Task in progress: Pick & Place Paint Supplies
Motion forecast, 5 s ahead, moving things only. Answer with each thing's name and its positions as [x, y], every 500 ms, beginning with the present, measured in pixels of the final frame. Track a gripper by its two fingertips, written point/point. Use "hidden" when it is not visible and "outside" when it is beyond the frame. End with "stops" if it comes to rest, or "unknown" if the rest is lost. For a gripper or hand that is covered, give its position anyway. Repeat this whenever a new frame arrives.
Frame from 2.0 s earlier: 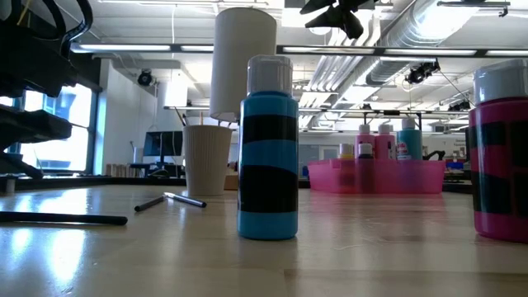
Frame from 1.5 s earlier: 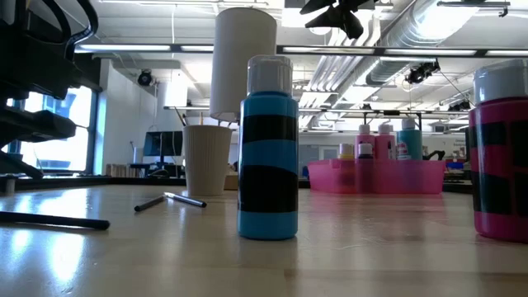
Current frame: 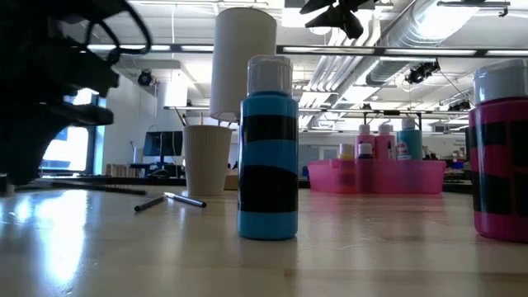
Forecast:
long black pen: [87, 187] [133, 127] [166, 50] [181, 26] [203, 12] [213, 5] [214, 2] stops
robot's left gripper: [29, 179]/[29, 179] [66, 140]/[66, 140] [119, 58]/[119, 58] [131, 31]/[131, 31] [161, 2]/[161, 2] outside outside outside outside outside outside
robot's right gripper: [302, 13]/[306, 24] [303, 15]/[307, 26] [303, 15]/[307, 26] outside outside outside [234, 2]/outside [231, 9]/outside [232, 7]/[232, 4] stops

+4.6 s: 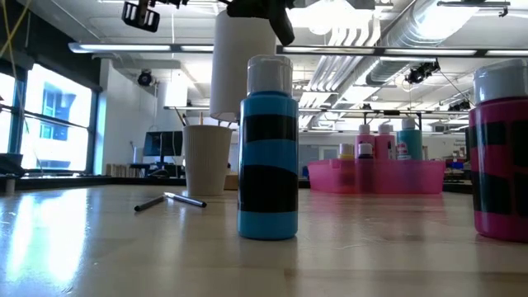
robot's left gripper: outside outside outside [148, 1]/outside outside outside outside outside outside outside outside
robot's right gripper: [232, 7]/[232, 6] [234, 12]/[234, 11] [238, 13]/[238, 12] outside outside outside outside outside outside outside outside

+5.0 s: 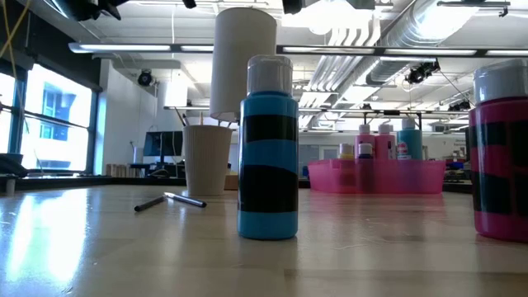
long black pen: hidden hidden hidden hidden hidden [207, 2] [208, 29] [210, 62] [211, 96] [210, 122] [206, 128]
robot's left gripper: outside outside outside outside outside outside outside [195, 33]/[195, 32] [218, 66]/[218, 65] [222, 96]/[223, 95] [218, 103]/[219, 102]

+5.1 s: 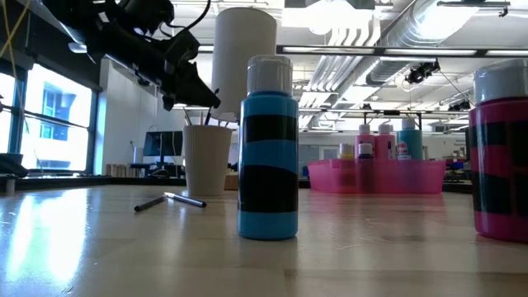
long black pen: [205, 129] [201, 141] [199, 148] stops
robot's left gripper: [218, 103]/[219, 102] [218, 103]/[219, 101] [228, 82]/[230, 79] [239, 47]/[242, 36] [233, 17]/[234, 3] outside outside [163, 9]/outside [171, 45]/[180, 28] [166, 90]/[183, 77] [149, 139]/[171, 131]

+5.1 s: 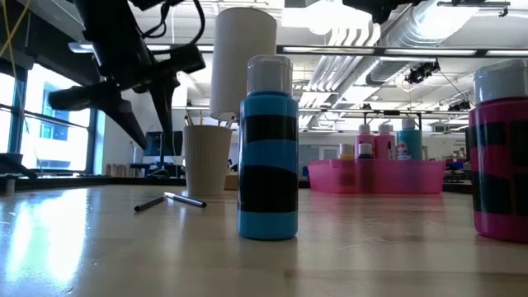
dark grey pen: [150, 204] [150, 204] [150, 204] [149, 204] [142, 204] [138, 204] [145, 203] [144, 203] [142, 203] stops
robot's left gripper: [150, 146]/[172, 138] [147, 173]/[168, 168] [177, 186]/[199, 177] [170, 190]/[192, 182] [158, 194]/[182, 187] [177, 176]/[198, 167] [129, 175]/[153, 170] [126, 189]/[150, 185] [132, 195]/[156, 190] [143, 185]/[159, 184] [148, 185]/[156, 184]
robot's right gripper: outside/[343, 0] [336, 10]/[335, 15] [335, 12]/[334, 17] [335, 12]/[334, 17] [335, 12]/[334, 17] [335, 12]/[334, 17] [335, 12]/[334, 17] [335, 12]/[334, 17] [335, 12]/[334, 17] [335, 16]/[334, 20] [336, 18]/[335, 22]

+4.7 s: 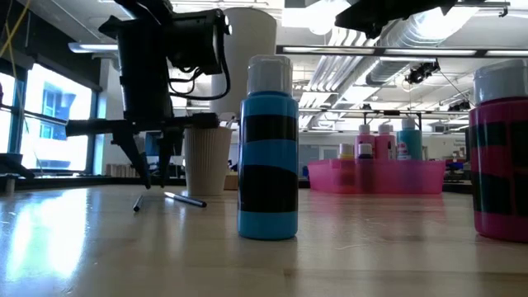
dark grey pen: [139, 203] [139, 203] [139, 203] [139, 203] [139, 203] [139, 203] [139, 203] [139, 203] [139, 203] [136, 202] [120, 199]
robot's left gripper: [152, 184]/[162, 183] [157, 185]/[166, 184] [158, 186]/[167, 185] [144, 186]/[153, 186] [140, 185]/[154, 185] [141, 195]/[160, 194] [137, 198]/[156, 198] [135, 194]/[155, 195] [136, 193]/[155, 194] [146, 197]/[152, 197] [148, 198]/[148, 198]

